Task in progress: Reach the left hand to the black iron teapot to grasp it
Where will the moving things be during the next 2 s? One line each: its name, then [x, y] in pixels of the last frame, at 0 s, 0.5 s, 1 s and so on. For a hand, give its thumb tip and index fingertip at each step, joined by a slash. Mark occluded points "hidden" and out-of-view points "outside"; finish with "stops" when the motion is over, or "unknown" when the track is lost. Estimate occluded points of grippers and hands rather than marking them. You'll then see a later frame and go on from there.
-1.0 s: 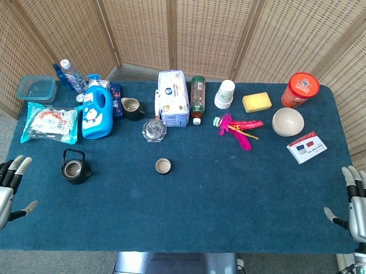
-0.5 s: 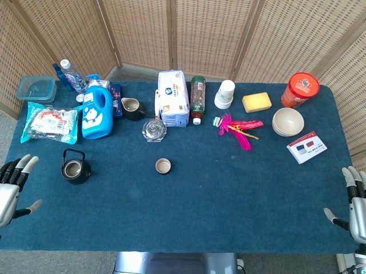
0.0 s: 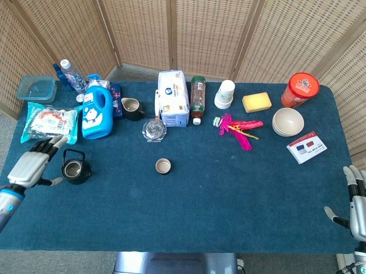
black iron teapot: [76, 169] [76, 169] [76, 169] [76, 169] [83, 163]
left robot hand: [62, 179]/[67, 138] [65, 170]/[75, 133] [65, 170]/[80, 139] [70, 168]/[80, 146] [76, 165]/[85, 147]

